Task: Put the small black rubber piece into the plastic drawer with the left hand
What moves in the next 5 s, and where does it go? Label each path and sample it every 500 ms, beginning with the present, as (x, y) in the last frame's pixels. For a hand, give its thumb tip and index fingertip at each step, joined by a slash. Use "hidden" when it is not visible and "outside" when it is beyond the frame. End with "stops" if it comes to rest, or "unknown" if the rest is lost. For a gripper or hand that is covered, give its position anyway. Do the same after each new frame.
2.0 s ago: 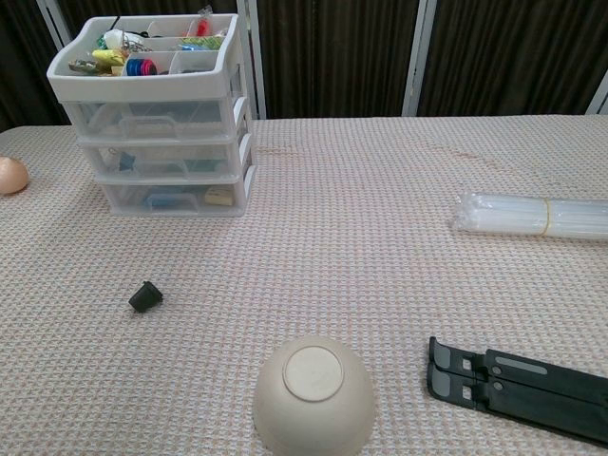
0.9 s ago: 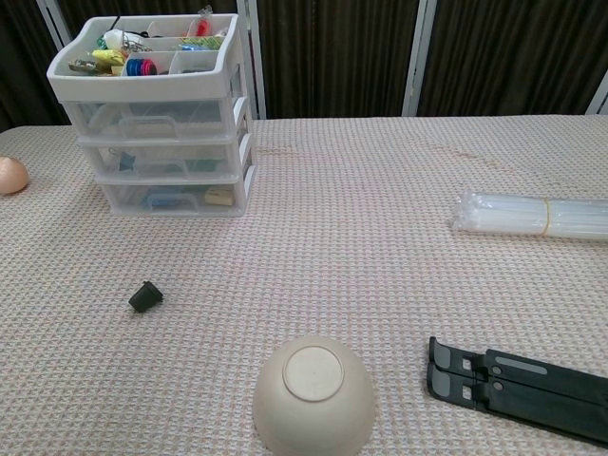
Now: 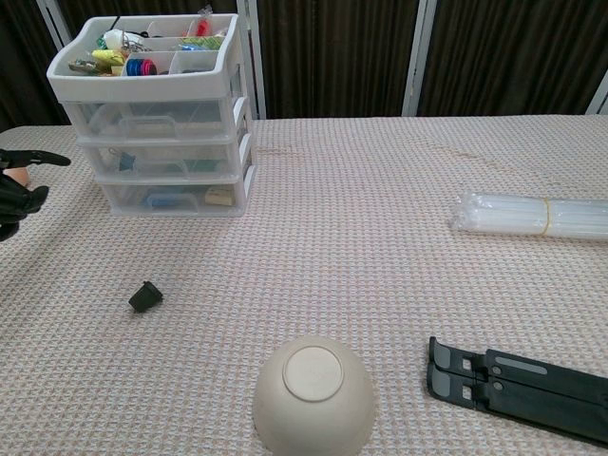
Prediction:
clear plastic drawer: (165, 152) (165, 152) (165, 152) (165, 152) (166, 152) (169, 152) (167, 161) (166, 166) (166, 167) (166, 168) (166, 178)
left robot hand: (1, 238)/(68, 162) (80, 242)/(136, 173) (108, 244)/(154, 177) (126, 240)/(171, 176) (141, 234)/(185, 174) (149, 236)/(193, 176) (134, 251)/(187, 186) (82, 254)/(157, 185) (28, 200)/(127, 144) (17, 193)/(109, 150) (23, 208)/(109, 188)

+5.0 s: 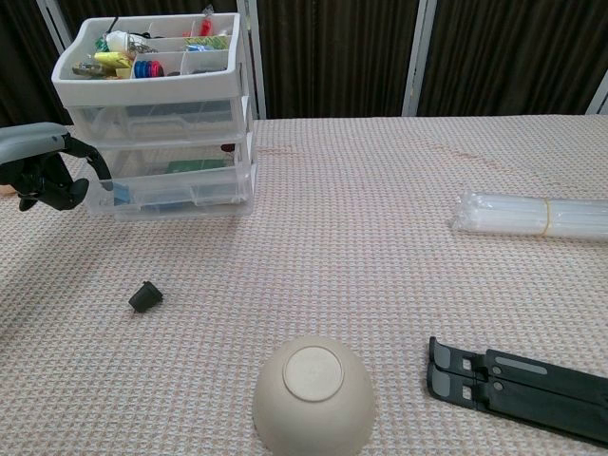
small black rubber piece: (145, 296) (145, 296) (145, 296) (145, 296) (145, 296) (145, 296) (145, 296) (145, 296) (145, 296) (143, 298) (163, 276)
clear plastic drawer: (166, 178) (164, 191) stops
left robot hand: (23, 208)/(109, 188) (13, 225)/(105, 202) (60, 208)/(102, 170) (55, 226)/(93, 139) (73, 265)/(123, 201) (106, 304)/(158, 258) (114, 318)/(172, 280) (114, 311)/(169, 275) (123, 313)/(161, 285) (128, 310)/(157, 290) (148, 288)/(177, 268)

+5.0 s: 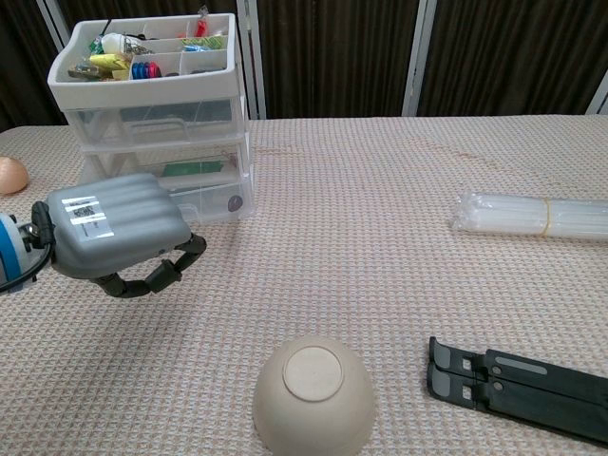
small black rubber piece: (163, 276) (174, 173) (161, 157) (164, 207) (164, 207) (164, 207) (163, 204) (157, 190) (151, 192) (148, 182) (152, 170)
clear plastic drawer: (163, 194) (163, 194) (163, 194) (163, 194) (163, 194) (163, 194) (162, 191) (157, 178) (154, 178) (152, 172) (157, 161)
left robot hand: (148, 288)/(177, 268) (161, 188)/(185, 162) (151, 171)/(171, 147) (129, 190)/(142, 151) (97, 238)/(171, 208) (68, 284)/(148, 278) (69, 277)/(144, 269) (61, 263)/(134, 253) (38, 264)/(115, 255) (42, 252)/(116, 240) (59, 240)/(130, 225)

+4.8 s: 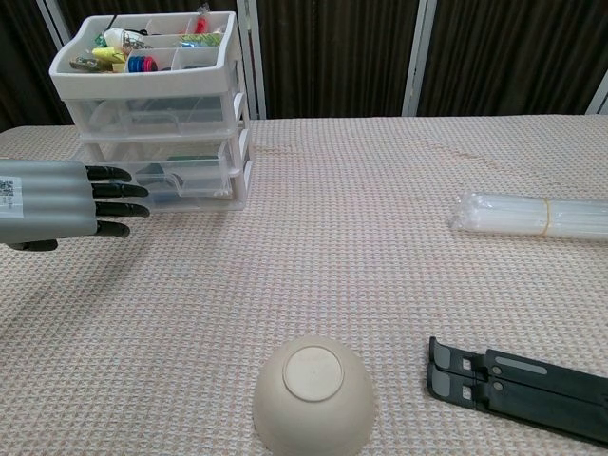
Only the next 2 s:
small black rubber piece: (150, 175) (156, 164) (161, 155) stops
clear plastic drawer: (155, 165) (161, 155) (165, 147) stops
left robot hand: (56, 245)/(128, 232) (64, 232)/(133, 215) (69, 222)/(135, 201) (63, 223)/(130, 196) outside

